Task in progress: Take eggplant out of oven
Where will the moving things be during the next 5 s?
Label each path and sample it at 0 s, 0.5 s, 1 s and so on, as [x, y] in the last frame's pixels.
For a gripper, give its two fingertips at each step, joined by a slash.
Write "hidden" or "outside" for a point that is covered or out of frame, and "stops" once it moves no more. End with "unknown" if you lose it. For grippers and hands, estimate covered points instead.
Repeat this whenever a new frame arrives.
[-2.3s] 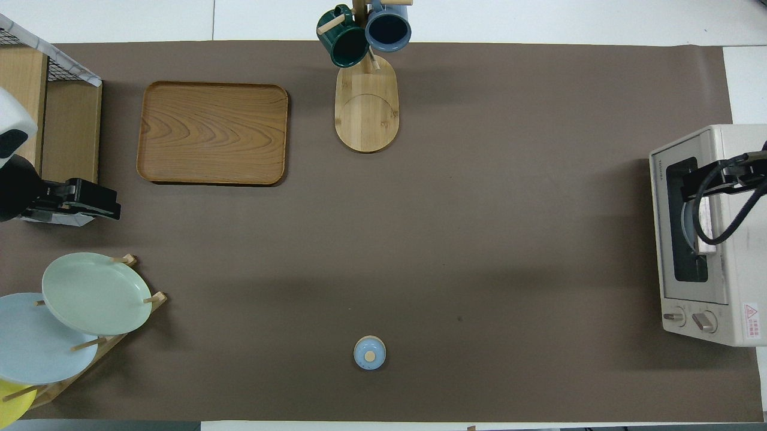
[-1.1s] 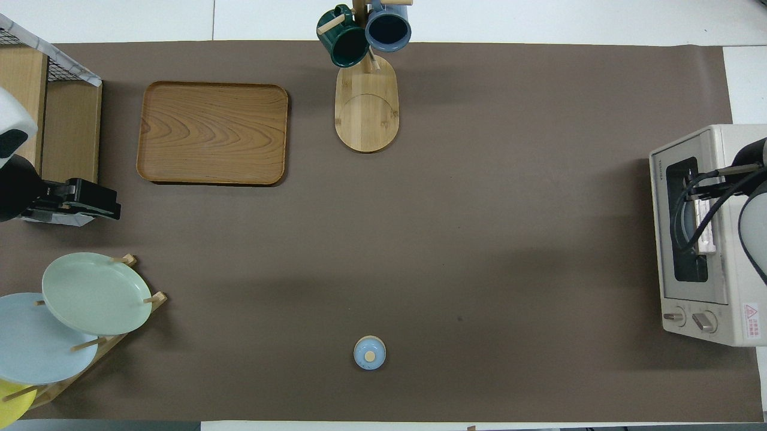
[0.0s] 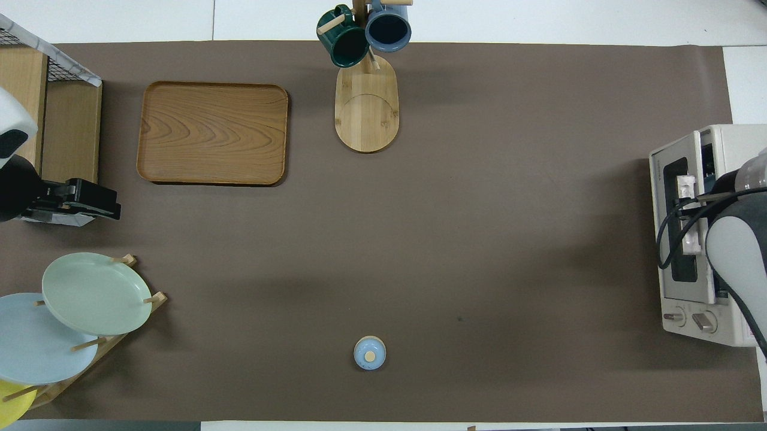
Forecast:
toaster oven door: [683, 218] [641, 222] [626, 224] stops
light blue plate: hidden hidden hidden [683, 224] hidden [674, 218] [672, 216] [649, 206] [560, 216] [456, 232] [377, 240]
dark purple eggplant: hidden hidden hidden hidden hidden hidden hidden hidden [529, 217] [468, 230] [393, 243]
robot's right gripper: [682, 212]/[681, 212] [607, 209]/[607, 209] [579, 210]/[579, 210] [557, 213]/[557, 213] [613, 208]/[597, 209] [636, 215]/[609, 217] [635, 216]/[617, 218] [617, 219]/[614, 220] [498, 229]/[497, 229] [401, 251]/[400, 251] [328, 244]/[327, 244]

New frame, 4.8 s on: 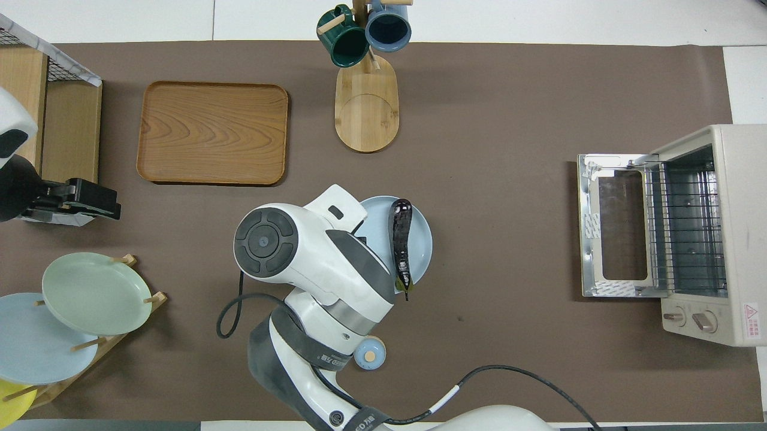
toaster oven door: [620, 225] [620, 225] [620, 225] [620, 225] [620, 225] [620, 225] [620, 225] [631, 223] [654, 220] [670, 219] [670, 219]
light blue plate: [387, 242] [364, 238] stops
dark purple eggplant: [401, 244] [373, 239] [355, 235] [356, 234] [360, 236] [360, 236] [360, 236] [359, 235] [358, 235] [341, 221] [284, 187]
robot's left gripper: [112, 210]/[48, 212] [112, 210]/[48, 212] [112, 210]/[48, 212] [113, 210]/[49, 212] [129, 212]/[66, 212] [254, 224]/[199, 219] [352, 240]/[306, 232] [384, 246]/[343, 240] [383, 245]/[346, 240] [359, 230]/[347, 229] [288, 175]/[275, 176]
robot's right gripper: [338, 247]/[337, 247] [320, 240]/[319, 240] [347, 221]/[317, 222] [484, 210]/[482, 211] [557, 217]/[557, 217] [564, 221]/[563, 221] [572, 220]/[572, 221] [589, 212]/[589, 213] [636, 203]/[636, 203] [691, 207]/[690, 207] [659, 194]/[654, 195]

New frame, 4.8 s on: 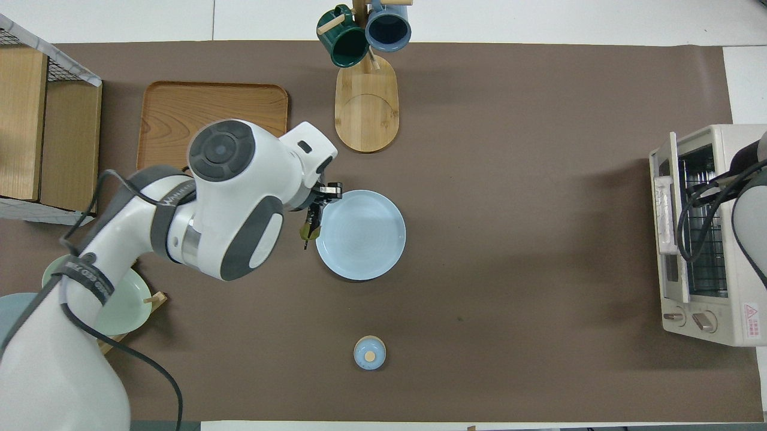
toaster oven door: [670, 219] [670, 219] [673, 218] [678, 218] [679, 218] [680, 218] [684, 218] stops
dark purple eggplant: [316, 201] [241, 169] [207, 149] stops
robot's left gripper: [324, 198]/[312, 198] [242, 161]/[231, 163] [214, 152]/[203, 153] [214, 146]/[204, 147] [222, 145]/[190, 149] [182, 146]/[138, 152] [120, 180]/[63, 184] [116, 203]/[56, 210] [103, 207]/[37, 212] [107, 198]/[43, 202] [107, 198]/[43, 202]
robot's right gripper: [700, 199]/[696, 200] [612, 206]/[607, 207] [651, 213]/[646, 214] [686, 208]/[679, 210] [691, 210]/[681, 213] [670, 215]/[670, 216] [697, 228]/[697, 228] [713, 225]/[707, 227] [734, 208]/[693, 218] [746, 200]/[682, 208] [749, 195]/[684, 203]

